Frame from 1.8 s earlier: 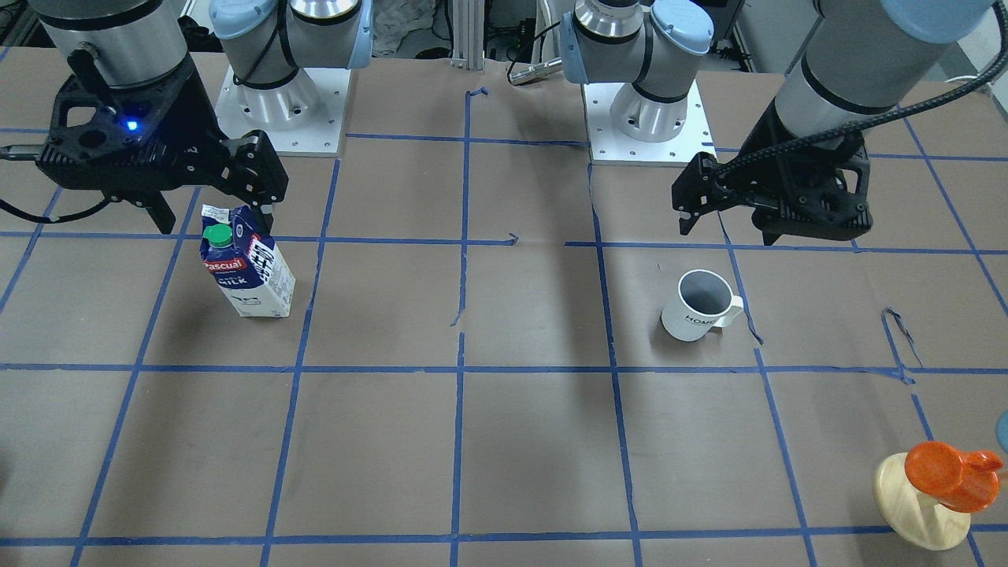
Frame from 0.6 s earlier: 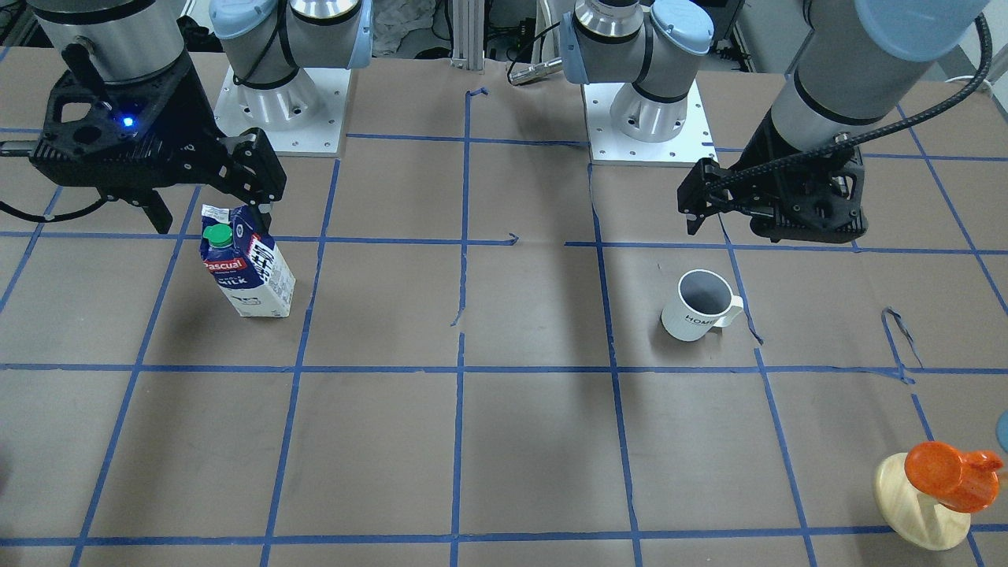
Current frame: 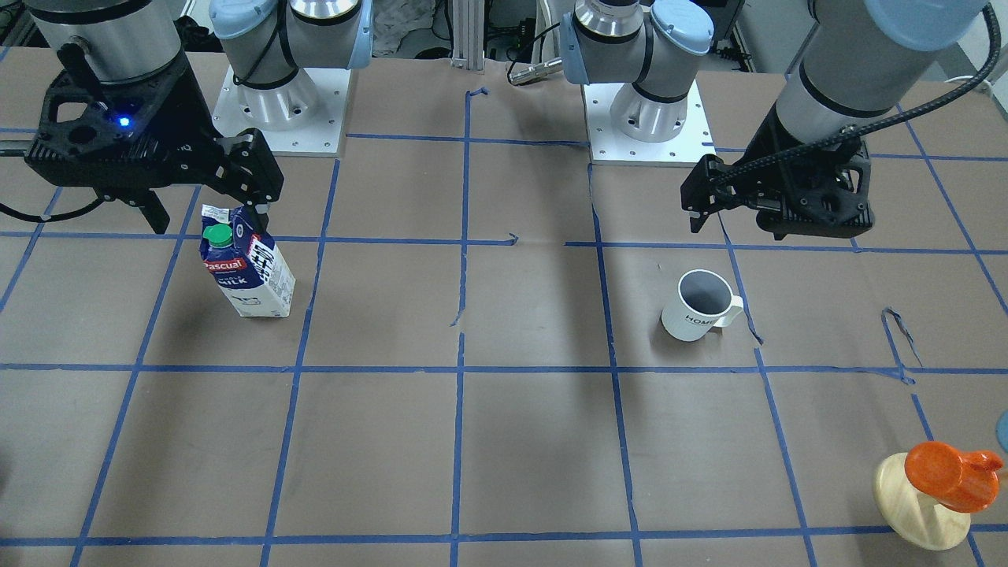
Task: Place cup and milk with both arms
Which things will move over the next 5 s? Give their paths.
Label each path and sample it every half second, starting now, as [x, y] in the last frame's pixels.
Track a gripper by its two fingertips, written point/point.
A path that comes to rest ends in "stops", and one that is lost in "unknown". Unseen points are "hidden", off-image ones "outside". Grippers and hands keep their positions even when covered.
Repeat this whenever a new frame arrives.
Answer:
white mug: [699, 306] [699, 306] [699, 306] [699, 306] [699, 306] [699, 306] [699, 306] [697, 308] [696, 309] [700, 320] [712, 346]
robot's left gripper: [764, 231]/[690, 226] [765, 231]/[692, 226] [787, 248]/[717, 248] [801, 257]/[741, 264] [775, 252]/[727, 271] [744, 257]/[701, 277] [734, 262]/[692, 282] [731, 271]/[692, 291] [711, 282]/[698, 290] [709, 294]/[707, 295] [719, 317]/[717, 319]

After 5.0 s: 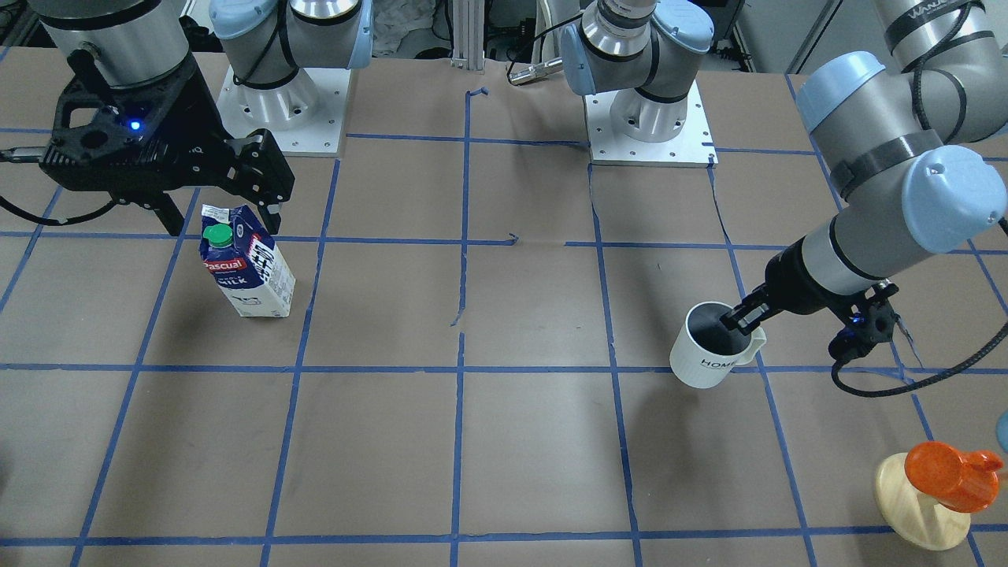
white mug: [713, 345] [632, 376] [529, 401] [476, 413] [463, 416] stops
blue and white milk carton: [247, 263] [247, 263] [247, 263] [247, 263] [247, 263] [247, 263] [247, 263] [247, 263] [246, 270] [239, 299] [257, 339]
robot's left gripper: [720, 317]/[718, 318] [640, 348]/[638, 350] [535, 375]/[533, 377] [487, 387]/[485, 389] [478, 378]/[463, 396] [524, 360]/[480, 397] [653, 339]/[592, 362] [730, 309]/[668, 329] [755, 295]/[691, 310] [764, 273]/[695, 284] [765, 259]/[696, 269]
robot's right gripper: [271, 227]/[182, 228] [271, 229]/[182, 231] [270, 231]/[182, 232] [272, 234]/[184, 236] [269, 234]/[181, 236] [242, 239]/[158, 243] [241, 244]/[172, 245] [257, 247]/[195, 247] [247, 248]/[208, 247] [234, 255]/[209, 254] [243, 324]/[216, 324]

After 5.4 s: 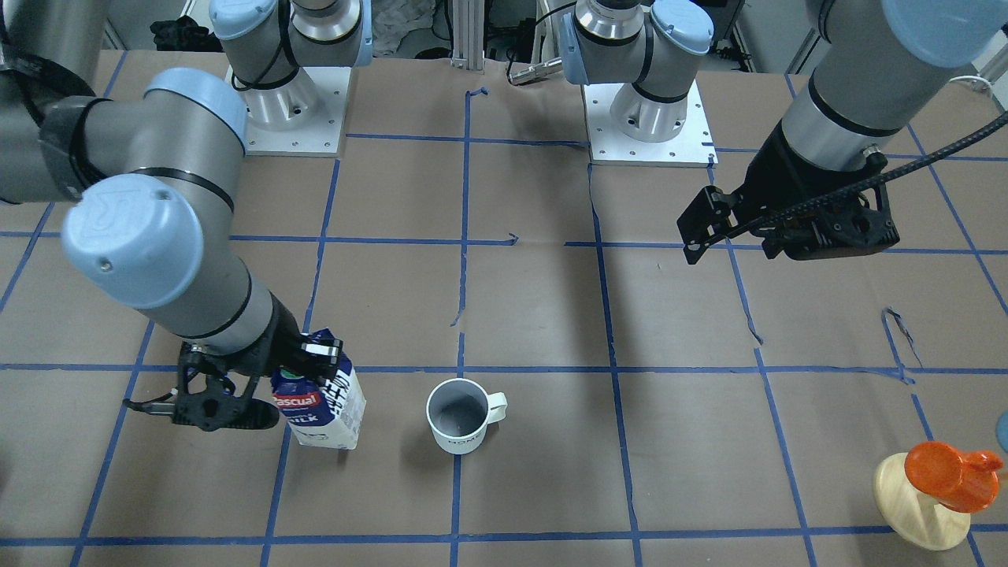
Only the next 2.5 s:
blue and white milk carton: [318, 394] [389, 404] [396, 407] stops
robot's left gripper: [756, 250]/[686, 256] [749, 234]/[680, 239] [738, 228]/[668, 232] [735, 230]/[666, 234] [738, 227]/[668, 231] [752, 223]/[681, 229]
robot's right gripper: [319, 372]/[293, 371] [398, 382]/[374, 380] [402, 387]/[377, 387] [394, 371]/[324, 369] [287, 278]/[204, 281] [255, 231]/[173, 230]

